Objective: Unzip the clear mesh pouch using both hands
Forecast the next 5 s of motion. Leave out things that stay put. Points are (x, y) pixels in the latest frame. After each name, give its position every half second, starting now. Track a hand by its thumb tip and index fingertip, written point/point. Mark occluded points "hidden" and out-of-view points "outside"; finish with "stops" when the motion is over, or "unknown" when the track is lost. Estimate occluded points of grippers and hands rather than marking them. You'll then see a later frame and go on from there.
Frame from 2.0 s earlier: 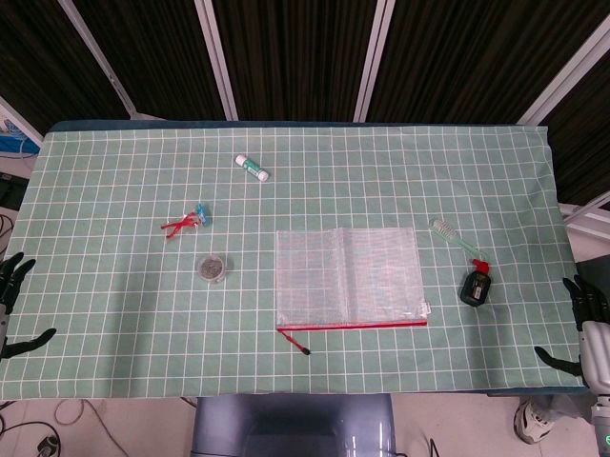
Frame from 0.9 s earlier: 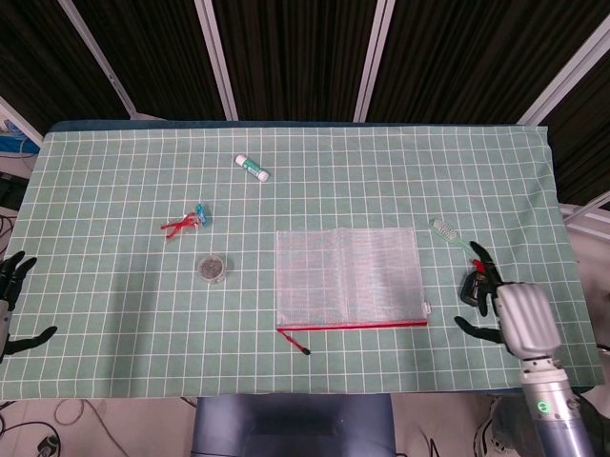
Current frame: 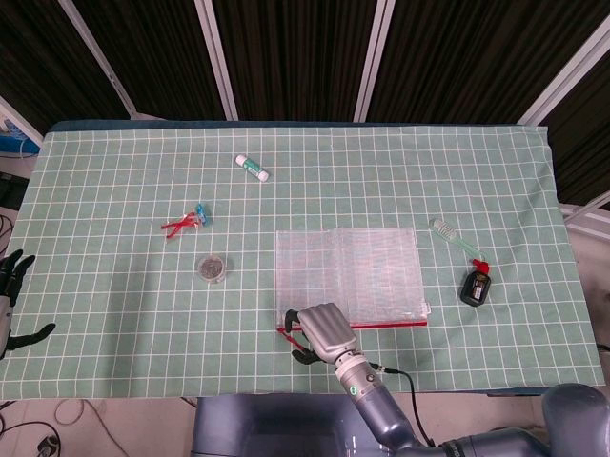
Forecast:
left robot hand: (55, 325)/(35, 256) (57, 326)/(38, 256) (58, 326)/(39, 256) (58, 326)/(39, 256) (58, 326)/(39, 256) (58, 326)/(39, 256) (58, 326)/(39, 256) (80, 308)/(66, 238) (149, 275)/(153, 210) (228, 272)/(245, 235) (273, 288)/(285, 260)
right robot hand: (293, 352)/(288, 330) (286, 348)/(284, 330) (287, 348)/(288, 333) (290, 347)/(291, 334) (294, 346)/(295, 337) (296, 346)/(298, 341) (296, 343)/(297, 338) (292, 315)/(292, 309) (284, 294)/(284, 288) (283, 289)/(283, 284) (285, 288)/(286, 283)

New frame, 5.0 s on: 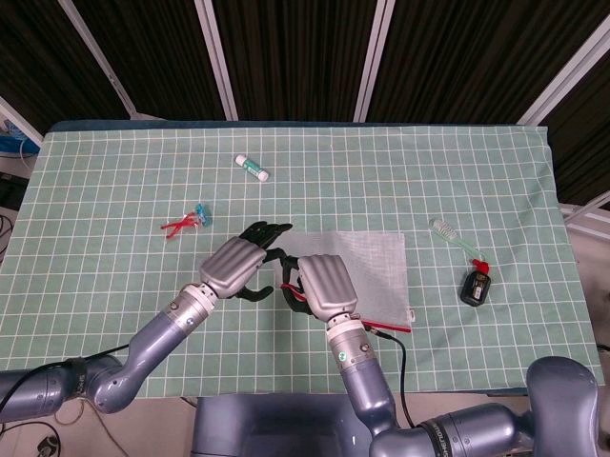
clear mesh pouch with red zipper: (343, 272) (344, 273) (345, 273) (346, 273) (345, 270) (340, 262) (328, 250) (315, 236) (304, 229) (308, 251) (322, 284)
left robot hand: (273, 288)/(285, 260) (286, 288)/(303, 268) (287, 286)/(306, 268) (287, 280)/(297, 271) (294, 268)/(295, 264) (301, 254)/(303, 249) (295, 235)/(296, 230) (256, 215)/(257, 210) (223, 207)/(225, 203) (212, 225)/(214, 203) (177, 266)/(177, 214)
right robot hand: (285, 288)/(286, 283) (290, 288)/(291, 283) (290, 288)/(291, 283) (297, 288)/(298, 282) (309, 288)/(311, 282) (323, 285)/(325, 279) (345, 279)/(347, 274) (386, 267)/(387, 262) (417, 255)/(418, 250) (425, 263)/(432, 247) (446, 290)/(465, 250)

